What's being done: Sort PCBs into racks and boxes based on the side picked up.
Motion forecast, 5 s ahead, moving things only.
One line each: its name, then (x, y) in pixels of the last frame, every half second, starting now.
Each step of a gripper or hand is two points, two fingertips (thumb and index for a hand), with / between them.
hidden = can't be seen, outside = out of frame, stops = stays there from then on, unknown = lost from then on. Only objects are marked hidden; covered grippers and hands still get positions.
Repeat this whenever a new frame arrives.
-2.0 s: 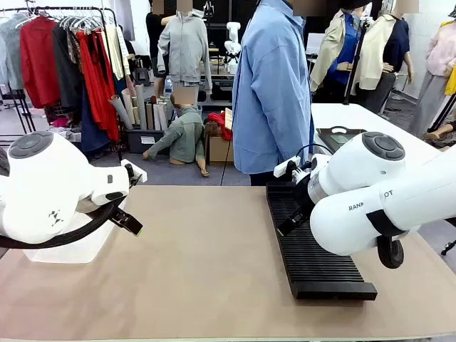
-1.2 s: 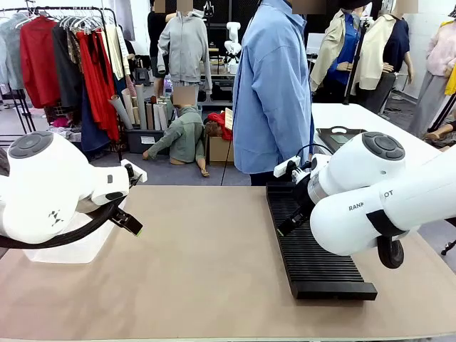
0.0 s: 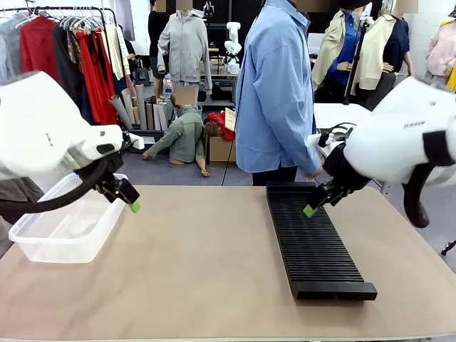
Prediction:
black tray: (347, 142) (347, 142) (320, 135) (278, 139) (217, 151) (194, 157) (194, 159) (203, 160) (210, 159) (205, 162) (202, 163)
green circuit board: hidden hidden (310, 138) (268, 142) (202, 154) (180, 160) (182, 157) (191, 145) (204, 153) (200, 162) (197, 162)
green circuit board: hidden hidden (313, 131) (285, 135) (232, 149) (214, 154) (214, 156) (224, 157) (232, 157) (227, 159) (224, 160)
hand on the left: (323, 170)/(318, 177) (358, 154)/(360, 160) (301, 140)/(299, 148) (236, 136)/(235, 141) (167, 137)/(180, 132) (167, 156)/(191, 153) (185, 155)/(173, 156) (194, 137)/(183, 141) (209, 143)/(197, 146) (204, 150)/(192, 152) (201, 150)/(189, 153)
hand on the right: outside (331, 118)/(330, 123) (327, 119)/(320, 123) (305, 127)/(301, 131) (257, 141)/(264, 150) (241, 146)/(244, 156) (242, 148)/(245, 158) (251, 149)/(254, 159) (259, 150)/(262, 161) (253, 150)/(257, 160) (250, 150)/(254, 160)
robot's left gripper: (137, 209)/(116, 200) (121, 195)/(101, 192) (99, 168)/(84, 175) (61, 158)/(54, 173) (43, 152)/(41, 168) (51, 150)/(49, 167) (51, 150)/(48, 167) (51, 150)/(48, 167) (51, 150)/(48, 167) (53, 152)/(51, 168) (76, 145)/(79, 165)
robot's right gripper: (331, 204)/(308, 212) (347, 199)/(325, 198) (361, 184)/(351, 170) (378, 185)/(386, 162) (391, 182)/(408, 157) (389, 176)/(406, 150) stops

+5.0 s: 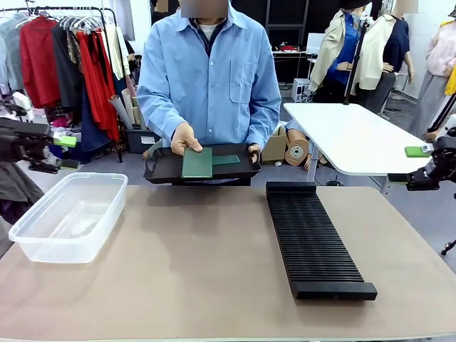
black tray: (202, 163) (202, 165) (206, 166) (209, 167) stops
green circuit board: (197, 162) (193, 167) (193, 170) (193, 172) (192, 174) (192, 177) stops
green circuit board: (224, 160) (224, 161) (229, 163) stops
hand on the left: (201, 150)/(189, 153) (197, 153)/(185, 157) (197, 157)/(185, 160) (197, 159)/(185, 162) (197, 161)/(185, 164) (197, 164)/(185, 167) (197, 166)/(184, 168) (196, 165)/(184, 168) (196, 165)/(184, 167) (196, 165)/(184, 167) (188, 164)/(177, 166)
hand on the right: (250, 150)/(254, 160) (252, 153)/(256, 163) (257, 156)/(260, 167) (260, 157)/(263, 168) (262, 158)/(265, 169) (263, 158)/(266, 169) (263, 158)/(266, 169) (263, 157)/(265, 169) stops
robot's left gripper: (76, 145)/(79, 165) (110, 149)/(113, 170) (130, 154)/(134, 175) (149, 162)/(153, 182) (172, 162)/(175, 182) (184, 163)/(186, 184) (188, 167)/(190, 182) (192, 175)/(192, 180) stops

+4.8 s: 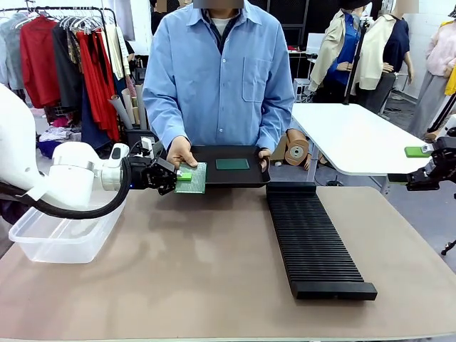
black tray: (210, 167) (210, 167) (210, 167) (211, 167) (213, 167) (215, 166) (217, 164) (218, 162) (220, 160) (212, 161) (209, 160)
green circuit board: (191, 177) (191, 177) (191, 177) (189, 176) (170, 173) (134, 175) (105, 182) (75, 189) (76, 197) (81, 204) (88, 209)
green circuit board: (232, 164) (231, 164) (230, 165) (231, 165) (233, 164) (235, 165) (237, 163) (239, 161) (241, 160) (234, 160) (232, 159)
hand on the left: (196, 165)/(184, 167) (177, 161)/(168, 164) (161, 157)/(155, 161) (161, 157)/(154, 160) (162, 157)/(153, 159) (164, 158)/(155, 159) (166, 155)/(158, 158) (169, 152)/(161, 157) (172, 150)/(165, 155) (163, 152)/(157, 158) (160, 152)/(153, 156)
hand on the right: (260, 156)/(264, 167) (258, 156)/(262, 166) (257, 156)/(261, 165) (258, 156)/(262, 166) (261, 157)/(264, 167) (264, 157)/(267, 168) (265, 156)/(269, 167) (267, 155)/(271, 165) (268, 154)/(271, 164) (263, 152)/(266, 162) (231, 147)/(251, 158)
robot's left gripper: (192, 179)/(192, 179) (192, 179)/(192, 179) (192, 179)/(192, 179) (191, 178)/(192, 179) (176, 172)/(176, 172) (131, 173)/(131, 174) (95, 175)/(94, 176) (77, 189)/(76, 189) (77, 196)/(76, 196) (82, 205)/(81, 205) (89, 209)/(88, 209)

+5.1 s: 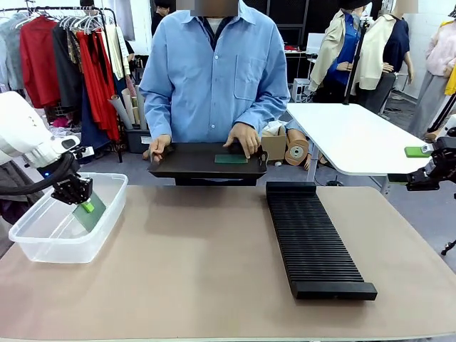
black tray: (208, 160) (208, 160) (208, 160) (207, 161) (207, 162) (208, 162) (212, 165) (214, 165) (217, 163) (212, 164) (210, 166)
green circuit board: (89, 210) (90, 212) (91, 212) (90, 217) (86, 227) stops
green circuit board: (232, 159) (230, 159) (228, 158) (227, 155) (230, 157) (230, 160) (232, 159) (226, 149) (224, 141) (219, 148) (217, 150)
hand on the left: (160, 152)/(152, 156) (160, 150)/(152, 155) (160, 150)/(152, 155) (159, 151)/(152, 156) (158, 152)/(151, 157) (159, 153)/(152, 158) (162, 155)/(156, 160) (166, 155)/(159, 158) (171, 152)/(164, 155) (164, 154)/(157, 157) (160, 158)/(152, 160)
hand on the right: (224, 146)/(248, 157) (221, 151)/(248, 160) (221, 154)/(247, 158) (227, 152)/(240, 156) (229, 152)/(242, 153) (229, 155)/(240, 155) (232, 150)/(241, 152) (224, 139)/(235, 141) (222, 131)/(234, 134) (216, 138)/(227, 141) (213, 140)/(225, 143)
robot's left gripper: (90, 210)/(90, 211) (93, 214)/(92, 214) (93, 214)/(93, 214) (98, 209)/(88, 212) (96, 198)/(73, 203) (92, 196)/(65, 200) (92, 197)/(66, 201) (95, 184)/(71, 192) (83, 137)/(80, 158) (76, 137)/(85, 159) (77, 138)/(86, 160)

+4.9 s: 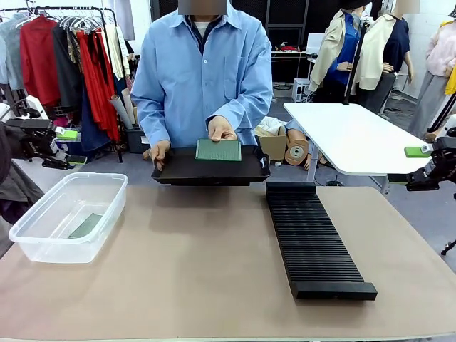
green circuit board: (218, 150) (211, 152) (217, 151) (221, 154) (222, 153) (223, 153) (226, 154) (229, 154) stops
hand on the right: (214, 140)/(226, 143) (208, 142)/(220, 144) (214, 141)/(226, 143) (219, 143)/(229, 145) (219, 143)/(229, 145) (220, 142)/(231, 145) (222, 143)/(233, 145) (225, 144)/(236, 146) stops
robot's right gripper: (388, 178)/(405, 153) (388, 178)/(405, 153) (388, 178)/(405, 153) (373, 175)/(388, 150) (345, 168)/(354, 145) (315, 155)/(319, 134) (288, 156)/(291, 135) (272, 156)/(277, 135) (258, 155)/(264, 134) (247, 153)/(252, 133) (240, 153)/(244, 134)

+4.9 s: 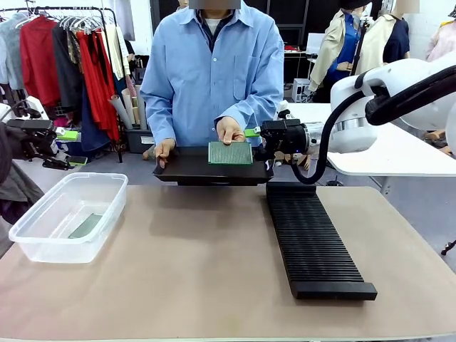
black tray: (214, 165) (214, 164) (214, 164) (214, 164) (213, 164) (211, 164) (209, 164) (204, 162) (200, 160) stops
hand on the left: (165, 156)/(157, 157) (165, 155)/(157, 157) (165, 155)/(157, 157) (164, 155)/(157, 157) (163, 155)/(156, 157) (161, 155)/(154, 157) (159, 156)/(152, 158) (153, 154)/(145, 157) stops
hand on the right: (227, 143)/(237, 145) (227, 142)/(237, 144) (227, 142)/(237, 144) (226, 140)/(237, 143) (226, 141)/(237, 143) (226, 141)/(236, 142) (224, 140)/(234, 142) (252, 143)/(257, 156) (249, 146)/(254, 162) stops
robot's right gripper: (240, 153)/(244, 134) (239, 153)/(242, 136) (238, 151)/(238, 142) (237, 148)/(237, 148) stops

